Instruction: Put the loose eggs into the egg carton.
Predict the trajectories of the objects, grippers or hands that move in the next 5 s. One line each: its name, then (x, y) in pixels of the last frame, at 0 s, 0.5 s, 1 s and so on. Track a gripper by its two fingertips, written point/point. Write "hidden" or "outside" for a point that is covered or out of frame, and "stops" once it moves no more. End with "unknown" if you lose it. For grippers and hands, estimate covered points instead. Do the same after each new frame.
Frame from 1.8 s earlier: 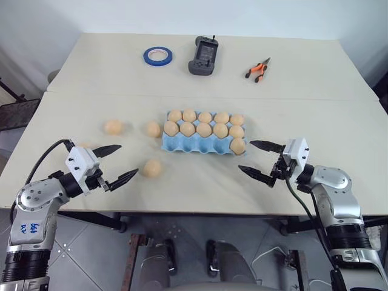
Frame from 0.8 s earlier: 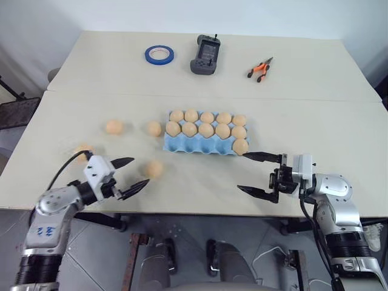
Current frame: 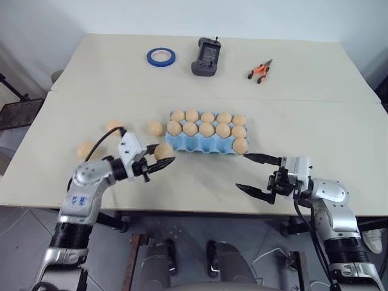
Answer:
brown egg: (164, 153) (221, 132) (225, 140) (226, 144) (226, 144) (226, 145) (225, 144) (227, 144) (227, 144) (222, 143) (222, 143)
brown egg: (156, 128) (158, 127) (158, 127) (158, 127) (158, 128) (157, 128) (156, 127) (169, 122) (198, 131) (205, 142) (206, 142)
left gripper: (161, 144)/(176, 157) (221, 125)/(230, 140) (219, 125)/(230, 147) (173, 137)/(187, 160) (127, 144)/(145, 164) (135, 127)/(154, 144) (151, 115)/(168, 126) (168, 113)/(180, 124) (201, 118)/(208, 135) (173, 110)/(186, 131) (126, 119)/(146, 138)
right gripper: (243, 155)/(235, 184) (250, 153)/(238, 179) (250, 151)/(237, 178) (248, 149)/(236, 176) (246, 146)/(235, 174) (248, 144)/(236, 171) (252, 143)/(238, 170) (254, 143)/(240, 169) (256, 143)/(240, 169) (254, 142)/(238, 167) (249, 142)/(235, 168)

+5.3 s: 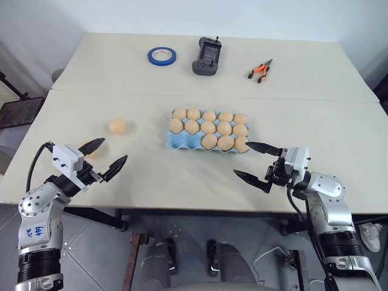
brown egg: (87, 149) (78, 154) (82, 148) (103, 140) (182, 135) (187, 142) stops
brown egg: (117, 126) (109, 129) (111, 129) (113, 130) (113, 131) (111, 129) (110, 130) (109, 130) (112, 127) (122, 119) (164, 133)
left gripper: (105, 139)/(128, 155) (54, 150)/(85, 155) (66, 142)/(87, 144) (102, 130)/(111, 134) (187, 123)/(192, 132) (182, 124)/(191, 139) (143, 123)/(159, 136) (103, 123)/(127, 133) (97, 115)/(121, 123) (117, 112)/(135, 118) (162, 126)/(174, 138)
right gripper: (245, 143)/(233, 169) (240, 141)/(230, 168) (240, 142)/(229, 168) (242, 141)/(230, 167) (250, 141)/(236, 166) (255, 144)/(241, 170) (247, 139)/(234, 166) (239, 135)/(227, 162) (236, 133)/(225, 161) (238, 135)/(226, 162) (239, 135)/(227, 162)

